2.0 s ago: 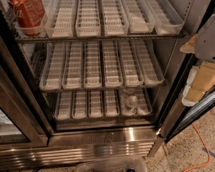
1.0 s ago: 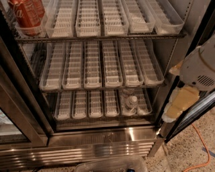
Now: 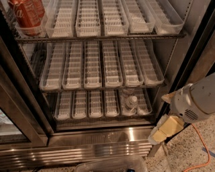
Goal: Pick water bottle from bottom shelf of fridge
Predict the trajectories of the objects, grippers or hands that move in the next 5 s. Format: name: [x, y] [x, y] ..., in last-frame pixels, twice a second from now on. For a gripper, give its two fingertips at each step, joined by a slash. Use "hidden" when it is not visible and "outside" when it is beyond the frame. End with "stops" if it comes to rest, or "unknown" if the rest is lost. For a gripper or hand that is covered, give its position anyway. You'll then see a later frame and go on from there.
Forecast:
robot gripper: [151, 142]/[162, 97] [140, 153]/[158, 112] [129, 163]/[153, 127] [120, 160]/[145, 135] [111, 156]/[137, 142] [110, 154]/[137, 141] [108, 147]/[135, 137] [106, 140]/[133, 131] [103, 135]/[130, 126] [99, 133]/[128, 123] [97, 130]/[128, 120]

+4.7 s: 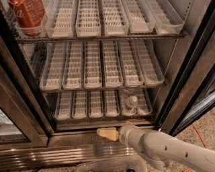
robot gripper: [97, 132]/[128, 122] [97, 129]/[128, 119] [99, 126]/[133, 117] [101, 124]/[136, 116] [101, 125]/[135, 118] [104, 122]/[138, 118] [106, 119]/[140, 118] [109, 116]/[142, 117] [110, 114]/[143, 115] [110, 112]/[143, 114] [111, 110]/[143, 113]

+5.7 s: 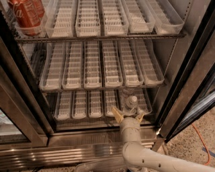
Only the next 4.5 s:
clear plastic water bottle: [130, 105] [130, 105] [131, 104] [132, 103] [132, 103] [133, 101] [135, 101] [139, 102] [143, 104] [144, 102]
robot gripper: [113, 107]/[144, 113] [114, 104]/[145, 110] [118, 101]/[142, 106] [123, 100]/[139, 103] [124, 100]/[139, 103] [124, 98]/[140, 102] [127, 97]/[142, 102] [130, 97]/[146, 103] [133, 99]/[151, 105] [132, 98]/[152, 103]

